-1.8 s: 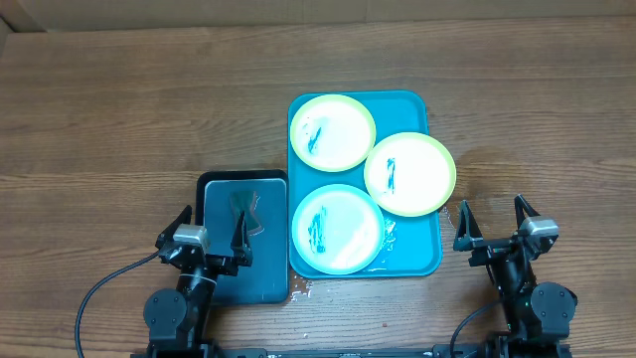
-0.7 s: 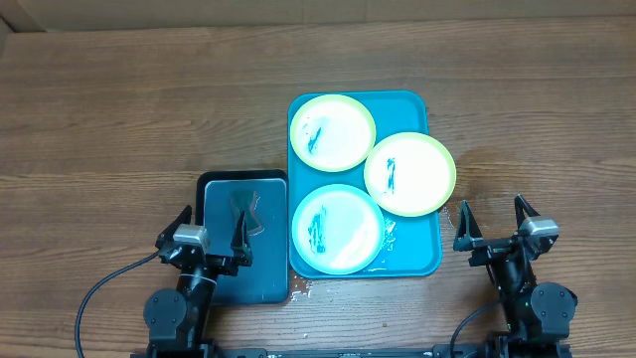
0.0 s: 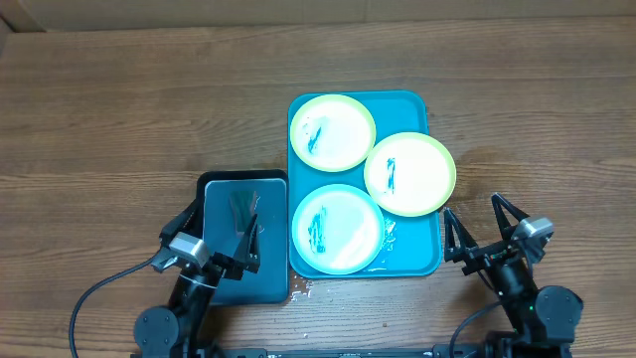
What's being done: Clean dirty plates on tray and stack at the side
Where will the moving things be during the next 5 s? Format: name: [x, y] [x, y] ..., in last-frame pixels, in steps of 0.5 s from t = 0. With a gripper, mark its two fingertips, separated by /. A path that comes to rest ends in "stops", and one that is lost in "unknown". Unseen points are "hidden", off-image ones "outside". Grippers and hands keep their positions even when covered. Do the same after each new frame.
light blue plate: [338, 229] [338, 229] [338, 229] [338, 229] [344, 223] [350, 217] stops
yellow-green plate: [409, 174] [409, 174] [409, 174] [409, 174] [415, 168] [421, 161] stops
dark green sponge: [246, 213] [246, 213] [246, 213] [246, 213] [246, 213] [247, 213] [247, 212] [252, 201] [288, 195] [324, 189] [342, 209]
robot's left gripper: [204, 197]/[255, 215] [194, 190]/[248, 196] [205, 201]/[254, 198] [186, 195]/[239, 184] [192, 208]/[236, 197] [228, 215]/[251, 209] [245, 215]/[246, 215] [242, 193]/[242, 193] [242, 221]/[242, 221] [315, 171]/[315, 171] [339, 204]/[340, 204]
robot's right gripper: [448, 210]/[493, 195] [460, 163]/[504, 172] [392, 201]/[428, 205] [375, 242]/[387, 241] [392, 224]/[392, 224] stops

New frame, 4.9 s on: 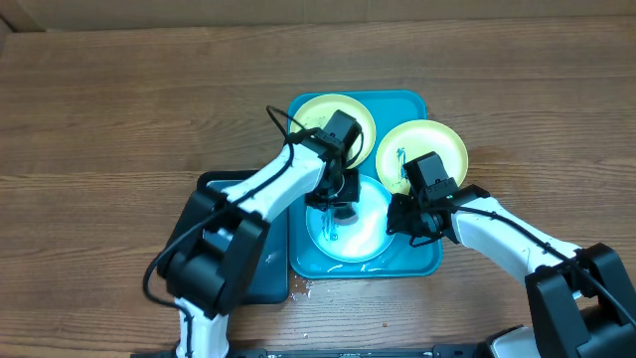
light blue plate: [351, 218] [351, 220] [351, 222] [350, 221] [348, 212] [352, 210] [351, 208] [352, 205] [356, 204] stops
yellow-green plate: [421, 161] [423, 159] [425, 156] [426, 154] [429, 154] [432, 153] stops
yellow-green plate: [333, 132] [333, 132] [333, 132] [333, 132] [336, 129] [340, 127] [341, 126] stops
dark green sponge: [343, 208] [340, 215] [338, 223] [333, 226] [330, 211] [343, 213] [341, 221] [325, 204] [347, 198] [349, 194] [318, 191]
robot's left gripper: [344, 203]/[345, 203] [318, 204]/[318, 204] [366, 214]/[366, 214] [333, 229]/[333, 229] [315, 205]/[316, 205] [371, 217]/[371, 217] [339, 231]/[340, 231] [312, 200]/[312, 200] [346, 181]/[347, 181] [365, 205]/[366, 205] [316, 185]/[317, 185]

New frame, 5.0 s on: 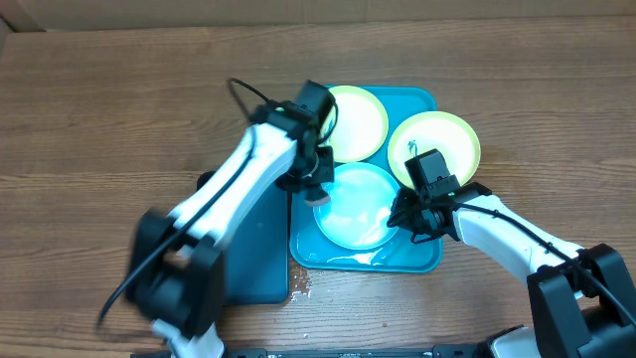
light blue plate: [357, 206] [357, 206] [328, 202] [294, 199] [261, 196] [240, 206] [238, 210] [240, 209] [238, 210] [239, 204] [257, 180]
dark green sponge: [316, 191] [246, 203] [241, 213] [245, 222] [249, 231] stops
robot's left gripper: [314, 182]/[315, 182] [230, 189]/[231, 189] [237, 229]/[257, 224] [175, 161]/[229, 141] [125, 151]/[182, 123] stops
robot's right gripper: [402, 218]/[402, 218] [402, 218]/[402, 218] [403, 220]/[403, 220] [386, 190]/[386, 190] [313, 185]/[313, 185] [301, 203]/[301, 203] [298, 210]/[299, 210] [299, 210]/[299, 210] [299, 210]/[299, 210] [300, 193]/[301, 193] [306, 183]/[306, 183]

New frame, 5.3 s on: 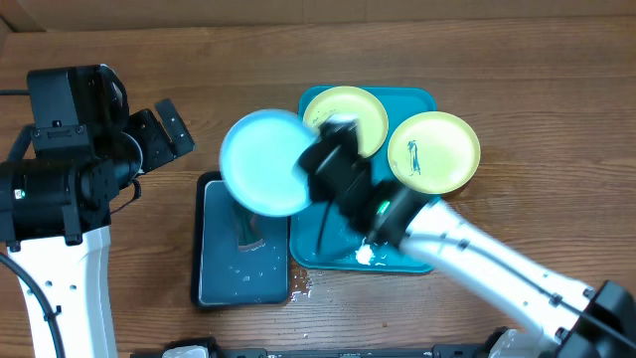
light blue plate: [270, 163] [436, 108] [549, 181] [487, 193] stops
yellow-green plate: [434, 152] [434, 152] [434, 152] [431, 152] [427, 153] [427, 153] [427, 153] [427, 153] [418, 159] [395, 173] [369, 202]
robot's left gripper: [125, 153]/[182, 124] [125, 153]/[182, 124] [125, 153]/[182, 124] [125, 153]/[182, 124] [125, 153]/[182, 124] [211, 180]/[260, 168] [246, 221]/[261, 217] [236, 229]/[262, 223] [217, 205]/[265, 192] [225, 215]/[272, 203] [225, 218]/[267, 208]
robot's right gripper: [329, 161]/[329, 161] [480, 145]/[480, 145] [570, 222]/[570, 222] [504, 224]/[514, 235] [476, 161]/[492, 171] [464, 154]/[483, 165] [462, 159]/[480, 170] [456, 155]/[474, 165] [468, 165]/[469, 165] [451, 182]/[451, 182] [409, 216]/[410, 216]

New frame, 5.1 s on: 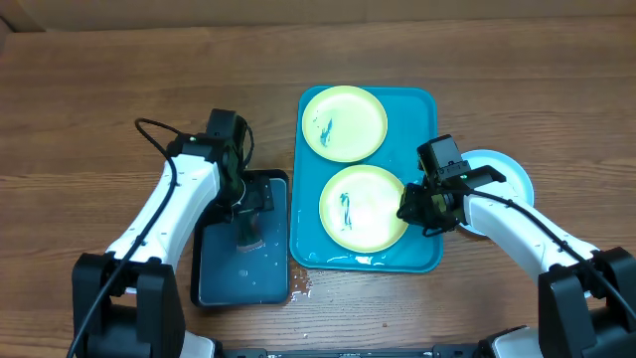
dark green sponge: [247, 227] [251, 229] [249, 223] [246, 217] [243, 211] [282, 208] [320, 206] [339, 210] [345, 218] [346, 219] [339, 196]
robot's left gripper: [227, 217]/[267, 208] [248, 229]/[254, 228] [239, 207]/[239, 207] [243, 233]/[244, 233] [242, 206]/[242, 206] [338, 170]/[339, 170] [346, 206]/[346, 206] [344, 193]/[344, 193] [378, 218]/[378, 217] [339, 215]/[339, 215] [336, 188]/[336, 188]
robot's right gripper: [404, 213]/[413, 216] [404, 211]/[416, 214] [428, 200]/[444, 206] [407, 206]/[421, 210] [405, 212]/[407, 212] stops

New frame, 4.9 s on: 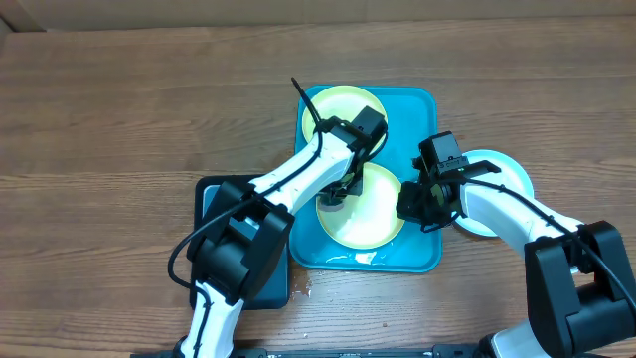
yellow-green plate: [361, 206] [361, 206] [361, 206] [360, 205] [360, 205] [377, 195] [336, 187] [266, 208] [244, 192] [241, 185] [241, 181]
dark green sponge: [332, 195] [364, 206] [340, 214] [315, 183] [263, 219] [254, 229] stops
robot's left gripper: [330, 190]/[330, 190] [382, 206]/[383, 206] [339, 216]/[339, 216] [310, 176]/[310, 176] [252, 214]/[252, 213] [230, 211]/[274, 202] [167, 162]/[222, 135] [124, 171]/[175, 134] stops
robot's right gripper: [404, 214]/[404, 214] [404, 214]/[404, 214] [404, 215]/[404, 215] [404, 215]/[404, 215] [404, 214]/[404, 215] [422, 207]/[422, 207] [377, 191]/[377, 191] [316, 201]/[316, 201] [295, 170]/[295, 170] [292, 167]/[293, 167] [291, 166]/[292, 166]

